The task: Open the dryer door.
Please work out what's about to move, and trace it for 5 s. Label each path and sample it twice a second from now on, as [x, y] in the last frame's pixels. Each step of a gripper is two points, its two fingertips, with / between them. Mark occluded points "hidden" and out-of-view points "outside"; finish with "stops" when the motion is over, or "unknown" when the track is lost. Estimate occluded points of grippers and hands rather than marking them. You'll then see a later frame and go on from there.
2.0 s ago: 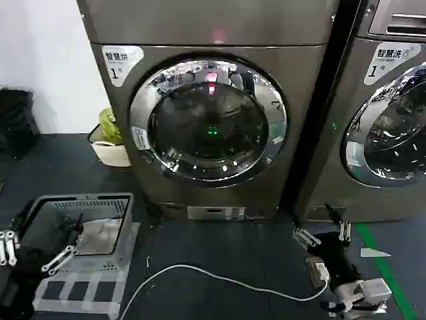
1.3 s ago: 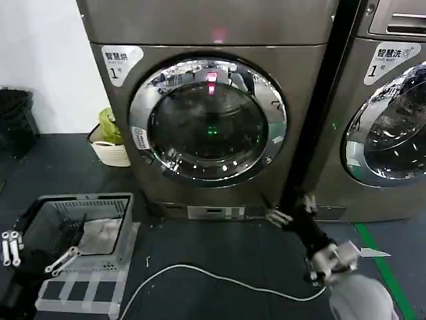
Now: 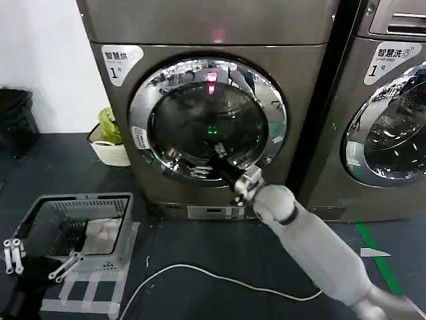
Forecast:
round chrome-rimmed dryer door: [208, 122] [208, 122] [208, 122] [208, 122] [207, 123] [202, 130] [197, 137] [209, 160] [220, 172] [229, 176] [247, 180]
left gripper: [39, 209]/[88, 220] [39, 210]/[88, 221] [38, 212]/[88, 222] [38, 214]/[89, 224] [36, 214]/[89, 225] [34, 209]/[83, 220] [31, 203]/[77, 215] [46, 185]/[88, 201] [85, 172]/[123, 194] [139, 163]/[173, 193] [194, 155]/[224, 193]
right gripper: [181, 159]/[204, 141] [160, 154]/[181, 135] [145, 150]/[168, 132] [134, 149]/[155, 131] [128, 154]/[147, 134] [127, 179]/[141, 150] [125, 203]/[135, 167] [166, 246]/[157, 196] [232, 254]/[220, 204] [317, 241]/[309, 199] [385, 230]/[381, 195]

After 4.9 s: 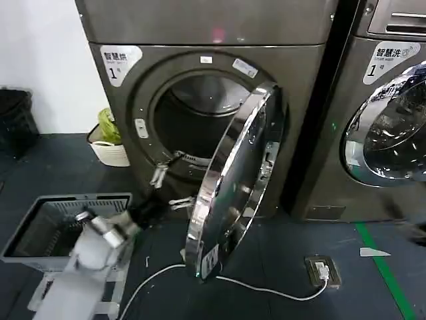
round chrome-rimmed dryer door: [236, 179] [292, 187] [349, 196] [369, 171] [366, 154] stops
left gripper: [182, 155]/[213, 192] [238, 156]/[266, 195] [294, 156]/[318, 198] [334, 153]/[350, 184] [313, 155]/[328, 183] [302, 165]/[314, 203] [245, 175]/[256, 213] [159, 187]/[166, 212] [129, 202]/[131, 219] [99, 217]/[96, 226] [83, 219]/[80, 228]

